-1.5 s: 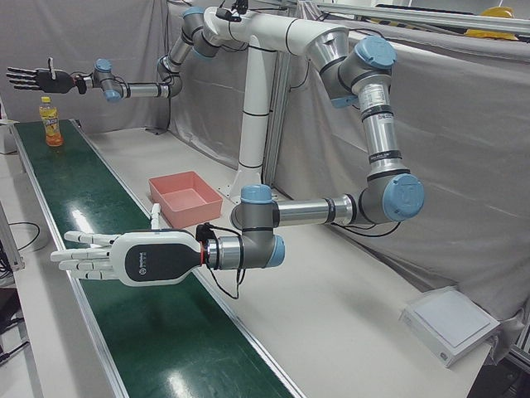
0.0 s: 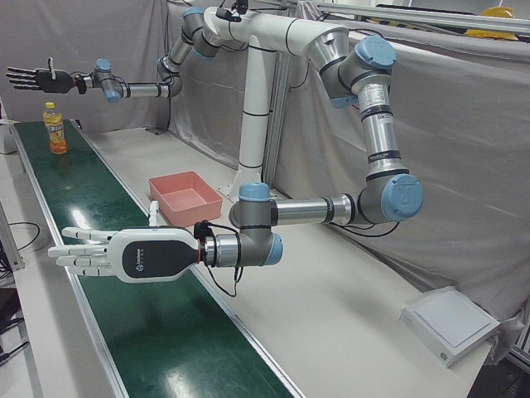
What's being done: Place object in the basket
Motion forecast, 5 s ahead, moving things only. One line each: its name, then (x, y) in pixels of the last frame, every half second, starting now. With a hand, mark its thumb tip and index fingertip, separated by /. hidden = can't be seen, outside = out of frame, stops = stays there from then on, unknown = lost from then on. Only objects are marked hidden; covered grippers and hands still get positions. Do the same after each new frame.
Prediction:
orange drink bottle with yellow cap: (55, 129) (56, 132) (58, 134) (59, 136) (61, 139) (63, 141) (65, 144) (67, 147) (69, 150) (71, 153) (73, 156)

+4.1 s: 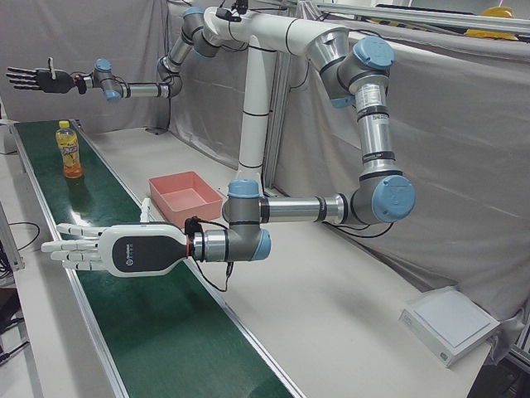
orange drink bottle with yellow cap: (70, 151) (71, 154) (73, 157) (75, 160) (77, 163) (80, 167) (82, 170) (84, 173) (87, 178) (89, 182) (92, 186)
right robot hand: (147, 199)/(57, 228) (146, 201)/(57, 230) (145, 202)/(55, 232) (142, 204)/(53, 234) (139, 207)/(49, 238) (137, 208)/(47, 239) (134, 202)/(43, 229) (127, 191)/(37, 211) (123, 185)/(38, 202) (120, 181)/(40, 195) (119, 176)/(41, 189)

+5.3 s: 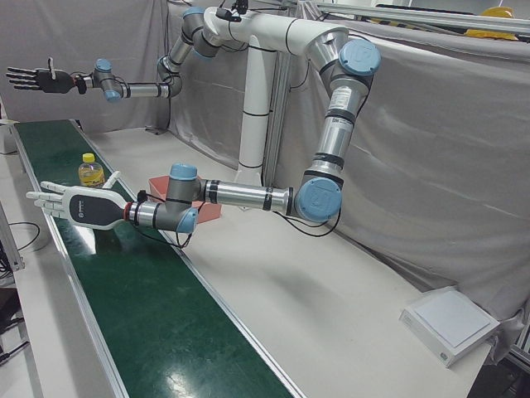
orange drink bottle with yellow cap: (94, 189) (92, 190) (96, 182) (104, 166) (113, 149) (127, 141) (145, 139) (150, 153) (155, 167) (159, 180) (158, 181)
right robot hand: (118, 172)/(41, 184) (113, 172)/(58, 180) (114, 165)/(73, 170) (120, 152)/(85, 155) (127, 139)/(97, 140) (140, 131)/(113, 131) (158, 130)/(133, 129) (169, 135)/(139, 133) (180, 140)/(146, 137) (191, 144)/(152, 140) (195, 138)/(152, 133)

